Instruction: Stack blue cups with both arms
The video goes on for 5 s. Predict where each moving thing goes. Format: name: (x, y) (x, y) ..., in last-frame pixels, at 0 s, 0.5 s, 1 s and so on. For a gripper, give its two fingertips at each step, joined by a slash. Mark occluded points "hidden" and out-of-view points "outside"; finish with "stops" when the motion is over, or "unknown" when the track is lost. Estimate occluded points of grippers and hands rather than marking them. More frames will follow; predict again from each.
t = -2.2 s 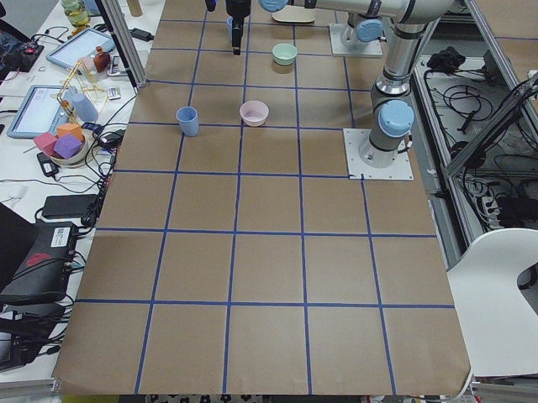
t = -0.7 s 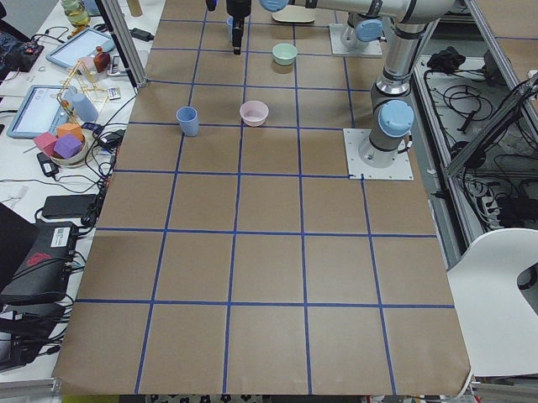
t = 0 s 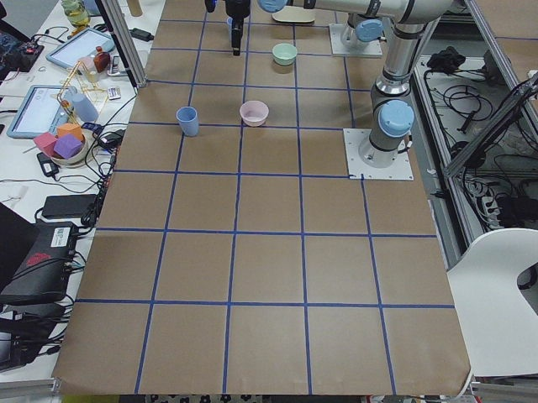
blue cup: (187, 121) (187, 121) (187, 121) (187, 121) (187, 121) (202, 99) (222, 78) (244, 76) stops
robot's left gripper: (237, 57)/(239, 41) (220, 77)/(223, 61) (191, 98)/(195, 83) (187, 111)/(190, 97) (190, 116)/(191, 110) (193, 94)/(193, 93) (224, 69)/(224, 69) (246, 68)/(246, 68) (247, 68)/(247, 68) (243, 67)/(243, 60) (236, 59)/(235, 44)

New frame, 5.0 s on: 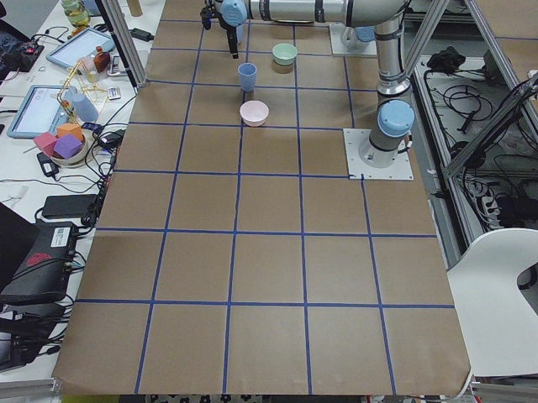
blue cup: (235, 29) (235, 29) (235, 29) (235, 29) (235, 28) (235, 26) (235, 26) (241, 37) (243, 46) (245, 53) (247, 60)
robot's left gripper: (236, 59)/(235, 44) (232, 59)/(233, 42) (251, 58)/(252, 41) (250, 62)/(251, 46) stops
robot's right gripper: outside outside (239, 11)/(242, 0) (239, 20)/(242, 11) (238, 23)/(241, 17) (238, 20)/(238, 20) (234, 15)/(234, 14) (239, 25)/(239, 25) (248, 42)/(248, 41) (249, 47)/(249, 46) (246, 51)/(246, 50)

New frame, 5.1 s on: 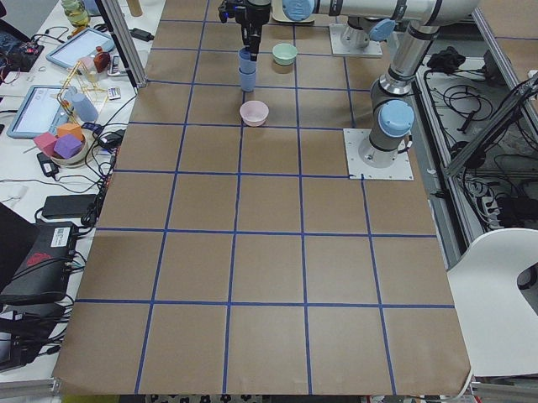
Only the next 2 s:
robot's right gripper: (246, 52)/(247, 51) (240, 49)/(242, 40) (239, 9)/outside outside outside

